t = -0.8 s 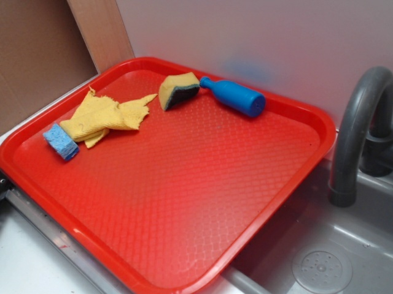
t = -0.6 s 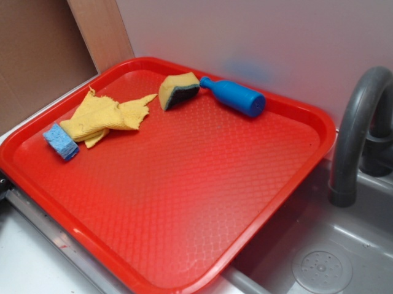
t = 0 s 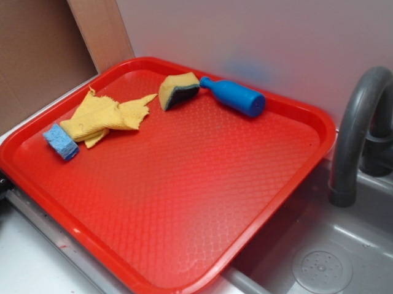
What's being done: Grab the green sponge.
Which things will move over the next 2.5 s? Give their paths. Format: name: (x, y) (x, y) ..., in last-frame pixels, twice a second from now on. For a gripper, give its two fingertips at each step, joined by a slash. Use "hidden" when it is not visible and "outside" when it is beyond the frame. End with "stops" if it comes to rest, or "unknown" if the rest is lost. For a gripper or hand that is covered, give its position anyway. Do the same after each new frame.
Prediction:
black robot gripper: outside (29, 29)/(64, 36) (74, 34)/(113, 42) (117, 60)/(150, 68) (148, 82)/(175, 89) (162, 95)/(181, 102)

